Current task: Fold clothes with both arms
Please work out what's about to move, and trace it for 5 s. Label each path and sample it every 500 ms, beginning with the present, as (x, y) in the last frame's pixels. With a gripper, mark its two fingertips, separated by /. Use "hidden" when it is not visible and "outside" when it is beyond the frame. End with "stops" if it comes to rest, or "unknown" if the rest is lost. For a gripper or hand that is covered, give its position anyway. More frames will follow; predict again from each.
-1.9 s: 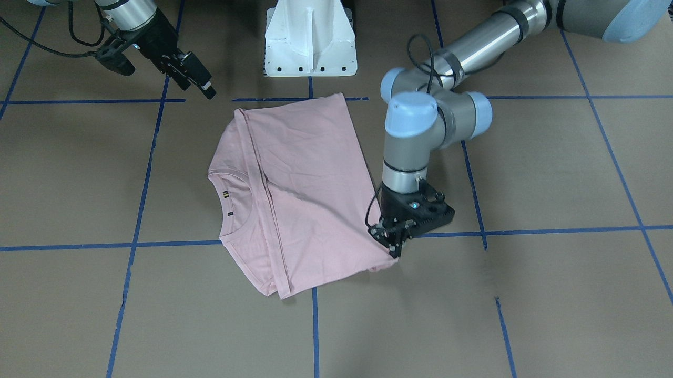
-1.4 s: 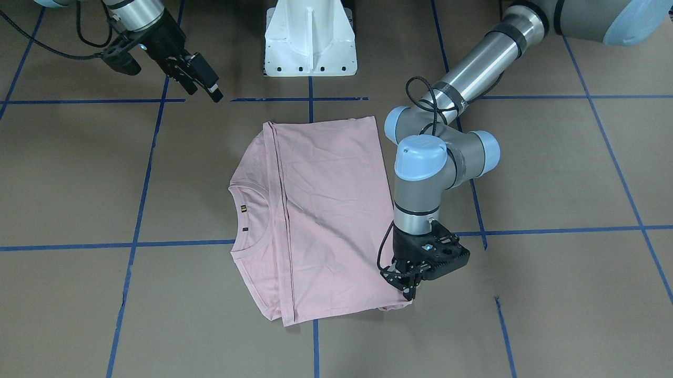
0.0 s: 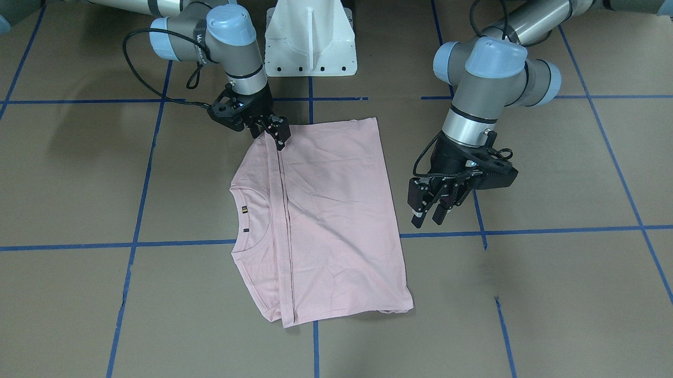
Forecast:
pink T-shirt: (320, 220) (320, 220) (320, 220) (320, 220) (320, 220) (318, 219) (316, 216) (314, 213) (314, 213) (309, 199) (303, 185)
robot's left gripper: (436, 224)/(416, 227) (435, 224)/(415, 228) (434, 224)/(414, 227) (435, 224)/(414, 228) (412, 202)/(393, 207) (372, 124)/(357, 131) (375, 113)/(361, 120) (377, 115)/(363, 122) (375, 118)/(365, 124) (369, 119)/(368, 119) (364, 101)/(364, 101)
robot's right gripper: (281, 150)/(258, 139) (280, 146)/(258, 135) (278, 146)/(258, 136) (270, 143)/(268, 142) (270, 139)/(270, 139) (267, 127)/(267, 126) (267, 125)/(266, 125) (267, 125)/(266, 125) (267, 125)/(266, 124) (267, 125)/(266, 124) (259, 110)/(258, 110)

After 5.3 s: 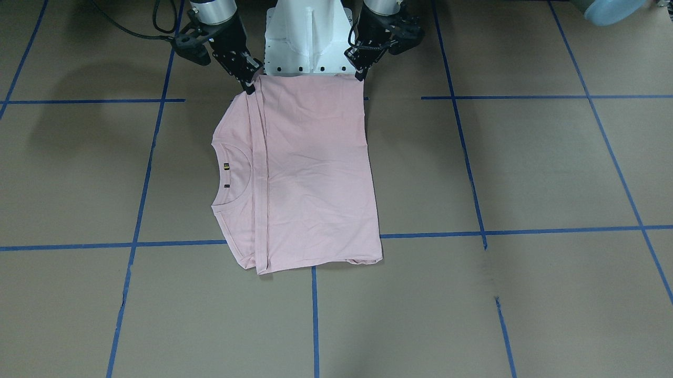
pink T-shirt: (300, 175) (300, 201) (300, 213) (301, 217) stops
robot's left gripper: (359, 82)/(359, 82) (366, 133)/(365, 133) (369, 195)/(368, 195) (379, 224)/(378, 224) (405, 257)/(394, 260) (434, 257)/(420, 259) (545, 252)/(529, 250) outside outside outside outside
robot's right gripper: (251, 95)/(251, 95) (251, 166)/(250, 166) (256, 219)/(256, 219) (257, 241)/(255, 239) (243, 301)/(226, 289) (202, 308)/(167, 292) (64, 307)/(19, 305) outside outside outside outside

